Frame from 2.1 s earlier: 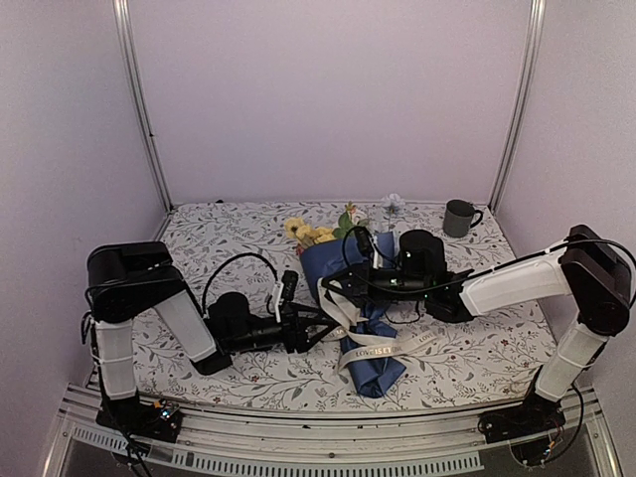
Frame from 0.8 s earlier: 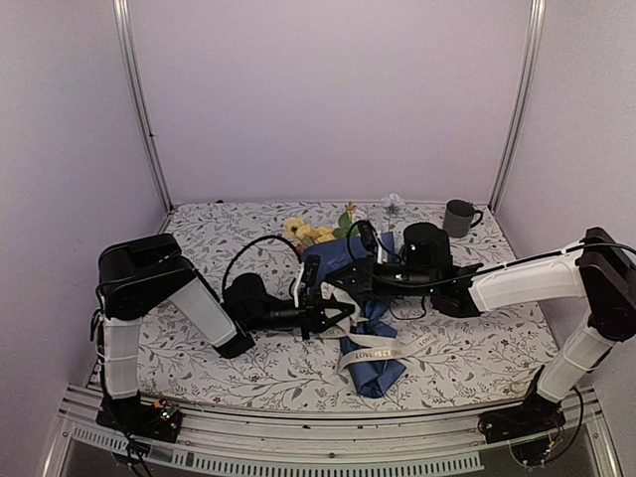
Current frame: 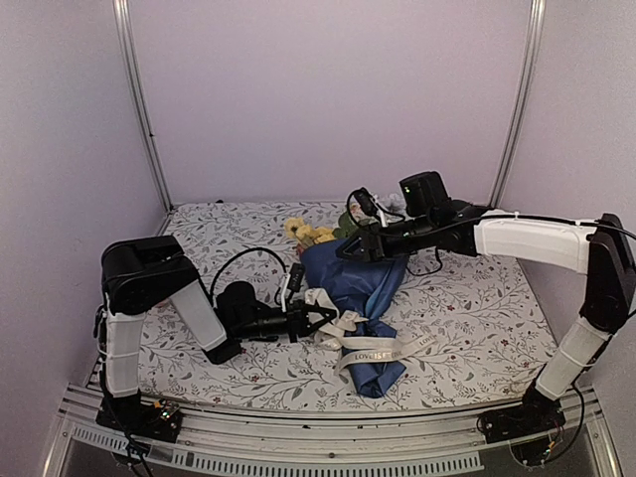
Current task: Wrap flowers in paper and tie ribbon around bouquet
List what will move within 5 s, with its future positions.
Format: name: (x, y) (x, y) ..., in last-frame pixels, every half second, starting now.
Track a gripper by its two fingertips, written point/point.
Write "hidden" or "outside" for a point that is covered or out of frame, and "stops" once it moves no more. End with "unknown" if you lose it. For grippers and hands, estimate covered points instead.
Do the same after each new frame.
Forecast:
cream printed ribbon: (360, 335) (360, 335) (360, 335) (361, 331) (364, 327) (373, 329) stops
robot's right gripper: (336, 256)/(345, 256) (340, 305)/(346, 302) (342, 314)/(348, 310) (349, 308)/(350, 307) (363, 295)/(364, 295) (384, 292)/(390, 293) (353, 287)/(360, 284) (354, 319)/(363, 310) (362, 313)/(362, 312) (360, 292)/(362, 290) (361, 307)/(370, 297)

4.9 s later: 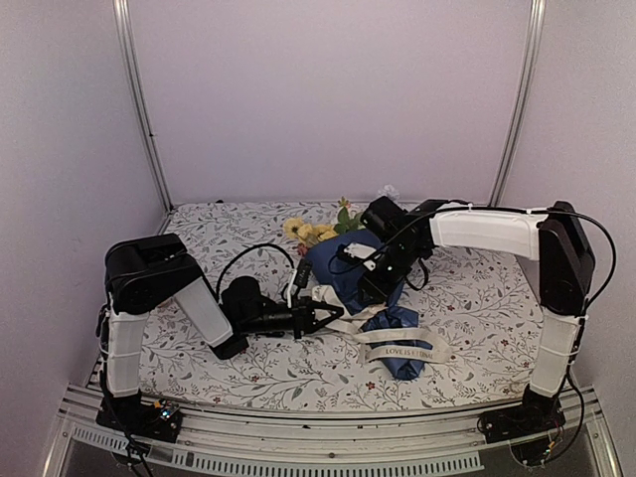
robot's left gripper: (342, 311)/(342, 311) (343, 310)/(343, 310) (344, 309)/(344, 309) (345, 309)/(345, 309) (345, 308)/(345, 308) (335, 305)/(337, 306) (293, 313)/(303, 310) (350, 274)/(357, 288) (351, 292)/(358, 304) (356, 298)/(357, 299) (359, 301)/(359, 301)
robot's right gripper: (361, 305)/(370, 295) (360, 316)/(369, 305) (367, 315)/(367, 314) (365, 308)/(366, 308) (369, 284)/(369, 284) (369, 290)/(370, 290) (368, 292)/(368, 291) (368, 289)/(368, 289) (364, 294)/(365, 294) (362, 295)/(363, 295) (378, 290)/(390, 284)

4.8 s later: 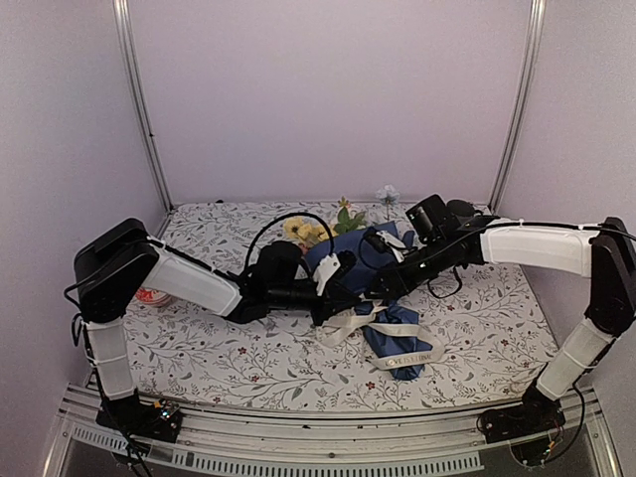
robot's right gripper: (366, 296)/(374, 291) (418, 316)/(432, 314) (418, 337)/(439, 336) (416, 339)/(437, 337) (427, 336)/(427, 336) (415, 322)/(433, 321) (419, 305)/(431, 308) (391, 325)/(404, 319) (391, 337)/(400, 332) (386, 334)/(386, 333) (369, 314)/(369, 314)

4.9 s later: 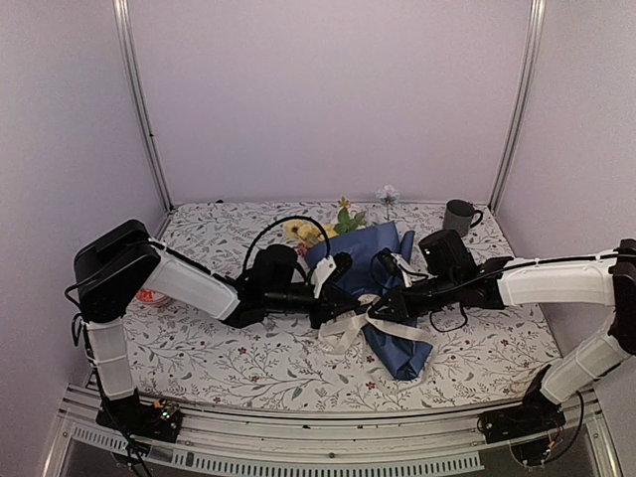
cream printed ribbon: (373, 333) (372, 332) (372, 332) (372, 332) (372, 333) (372, 333) (372, 333) (367, 333) (363, 333) (358, 338) (356, 345)
robot's right gripper: (370, 314)/(370, 314) (364, 306)/(366, 307) (364, 299)/(381, 301) (392, 321)/(410, 316) (425, 324)/(449, 321) (431, 347)/(456, 345) (428, 348)/(430, 348) (427, 331)/(427, 331) (375, 307)/(375, 307) (367, 320)/(367, 320) (366, 333)/(366, 333)

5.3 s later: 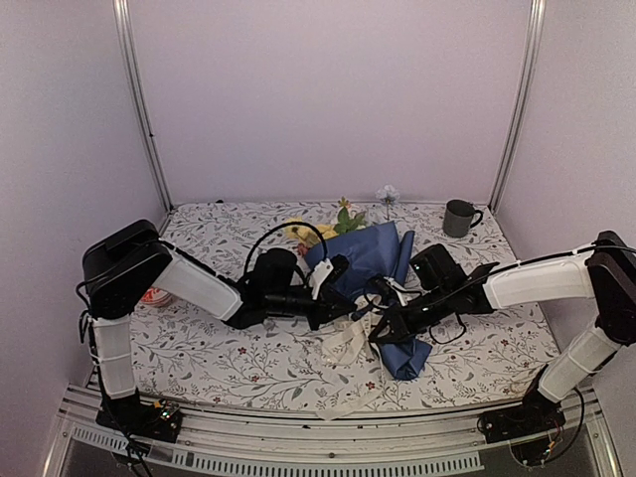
cream printed ribbon: (356, 345) (357, 346) (358, 348) (358, 348) (359, 349) (359, 349) (359, 349) (358, 349) (357, 345) (358, 338) (359, 331)
robot's left gripper: (354, 307)/(355, 307) (355, 307)/(355, 307) (362, 310)/(363, 310) (369, 319)/(370, 319) (373, 327)/(373, 327) (373, 326)/(373, 326) (373, 326)/(373, 327) (372, 325)/(373, 329) (356, 307)/(362, 324) (330, 355)/(339, 377) (331, 356)/(335, 364)
robot's right gripper: (370, 340)/(370, 340) (360, 314)/(360, 314) (360, 311)/(366, 311) (373, 317)/(383, 319) (370, 294)/(377, 294) (357, 302)/(368, 300) (365, 308)/(374, 304) (368, 305)/(369, 305) (366, 298)/(366, 298) (365, 292)/(365, 292) (367, 284)/(367, 284)

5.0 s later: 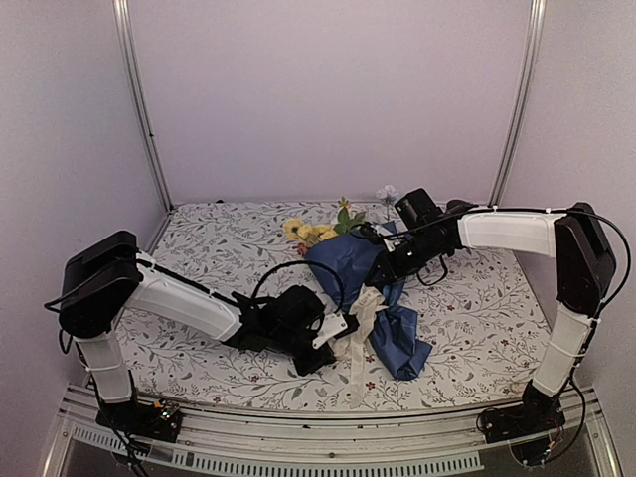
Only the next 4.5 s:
cream printed ribbon: (359, 330) (357, 320) (355, 314) (355, 311) (356, 309) (351, 311) stops
robot's left gripper: (331, 357)/(334, 362) (324, 347)/(324, 347) (301, 330)/(301, 330) (297, 312)/(297, 312) (304, 305)/(304, 305) (306, 313)/(317, 331) (310, 282)/(317, 299) (313, 298)/(317, 312) (316, 309)/(317, 314) (320, 310)/(320, 310)
robot's right gripper: (367, 283)/(367, 283) (383, 273)/(383, 273) (415, 280)/(415, 280) (429, 308)/(429, 308) (429, 315)/(429, 315) (425, 312)/(425, 313) stops

